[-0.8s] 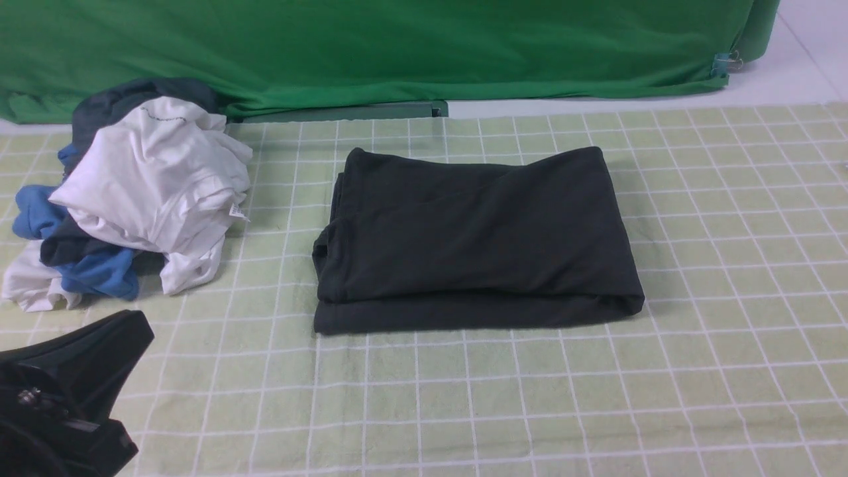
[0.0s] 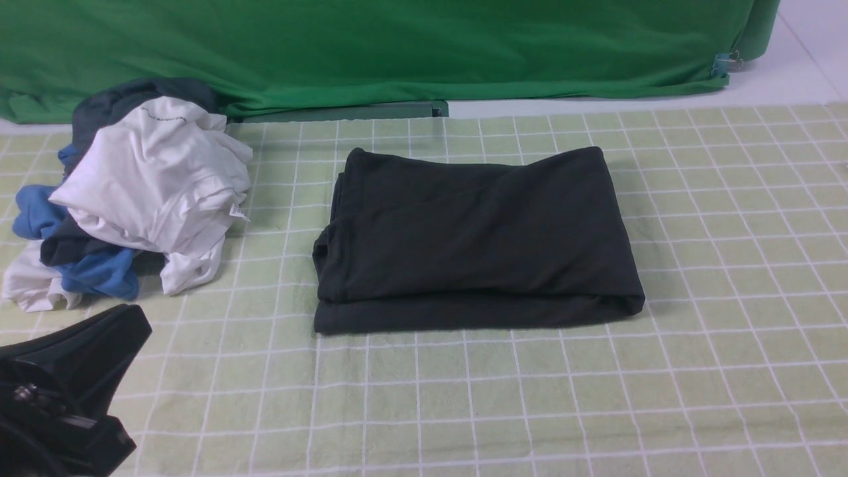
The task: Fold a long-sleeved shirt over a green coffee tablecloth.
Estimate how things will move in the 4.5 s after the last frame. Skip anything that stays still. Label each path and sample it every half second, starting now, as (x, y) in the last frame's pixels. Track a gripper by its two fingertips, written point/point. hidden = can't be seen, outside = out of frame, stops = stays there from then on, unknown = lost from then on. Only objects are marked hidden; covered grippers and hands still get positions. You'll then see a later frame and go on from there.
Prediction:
robot's left gripper: (132, 321)/(134, 322) (83, 306)/(85, 307) (37, 395)/(39, 395) (41, 401)/(43, 401) stops

